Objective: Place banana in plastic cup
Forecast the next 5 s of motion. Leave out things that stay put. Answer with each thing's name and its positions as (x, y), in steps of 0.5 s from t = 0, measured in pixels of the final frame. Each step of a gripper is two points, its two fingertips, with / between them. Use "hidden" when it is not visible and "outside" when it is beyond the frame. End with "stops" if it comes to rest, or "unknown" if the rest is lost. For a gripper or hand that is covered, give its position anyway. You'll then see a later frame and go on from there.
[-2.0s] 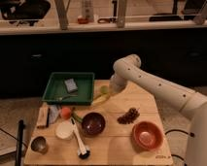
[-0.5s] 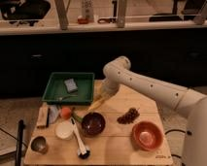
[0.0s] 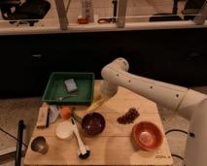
yellow banana: (96, 105) (98, 99) (99, 94) (100, 90) (101, 89) (102, 88) (103, 86) (104, 89) stops
robot's right gripper: (105, 101)/(104, 100) (107, 95)/(106, 93) (109, 90)/(108, 89) (110, 88)/(109, 86) (111, 87)/(110, 86) (113, 89)/(110, 84) (116, 94)/(110, 78) (116, 94)/(109, 76) (115, 93)/(107, 76) (114, 92)/(106, 76) (113, 93)/(105, 76)

